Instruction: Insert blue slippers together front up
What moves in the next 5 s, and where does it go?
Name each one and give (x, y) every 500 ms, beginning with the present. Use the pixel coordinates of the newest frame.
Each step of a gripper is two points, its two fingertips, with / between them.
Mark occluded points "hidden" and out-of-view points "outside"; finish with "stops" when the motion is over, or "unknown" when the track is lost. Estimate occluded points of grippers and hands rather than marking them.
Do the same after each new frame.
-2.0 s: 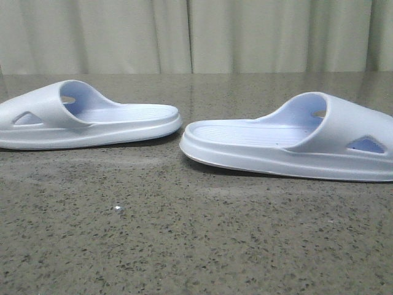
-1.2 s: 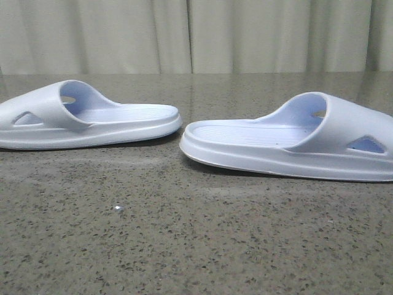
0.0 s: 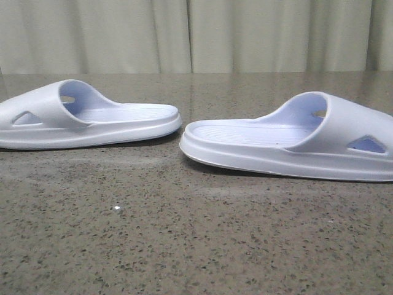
light blue slipper: (85, 120) (85, 120) (85, 120) (85, 120) (85, 120) (85, 120) (85, 120) (85, 120) (85, 120) (91, 114) (94, 112)
left gripper: outside outside outside outside outside outside outside outside (18, 93)/(3, 132) (8, 110)/(2, 129) (7, 113)/(2, 127)

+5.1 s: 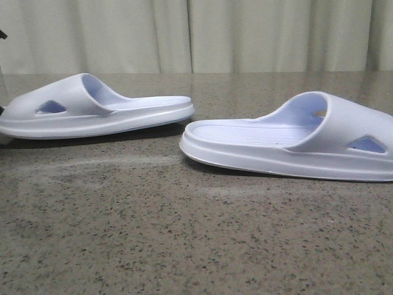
light blue slipper: (95, 111) (102, 50) (108, 1) (111, 4) (113, 4) (115, 4) (115, 4) (115, 4) (115, 4) (116, 7) (124, 7)
light blue slipper: (301, 142) (301, 142) (301, 142) (301, 142) (301, 142) (301, 142) (300, 138) (298, 134) (312, 61) hidden hidden

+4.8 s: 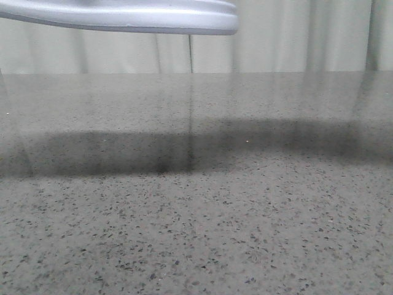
light blue slipper: (117, 9) (135, 4) hidden (187, 7) (181, 13) (184, 15) (179, 15) (161, 20) (152, 22) (149, 22) (203, 10)
light blue slipper: hidden hidden hidden hidden hidden hidden hidden (289, 1) (272, 3) (262, 4) hidden
right gripper: outside outside outside outside outside outside outside (368, 0)/(371, 3) (353, 0)/(357, 5) (344, 0)/(348, 7) outside

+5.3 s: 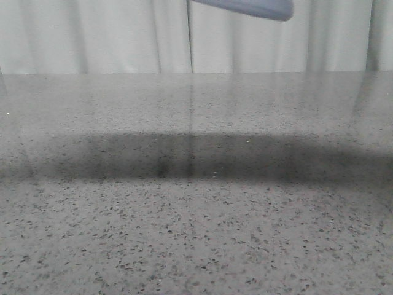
light blue slipper: (236, 3) (218, 7) (128, 38) (138, 88) (143, 102) (140, 113) (141, 131) stops
light blue slipper: hidden hidden (252, 15) (237, 73) (238, 83) (233, 96) (219, 97) (221, 99) stops
left gripper: outside outside outside (61, 30)/(42, 47) (67, 55)/(47, 73) (63, 58)/(36, 89) (42, 65)/(17, 103) (10, 44)/(0, 83) outside outside outside

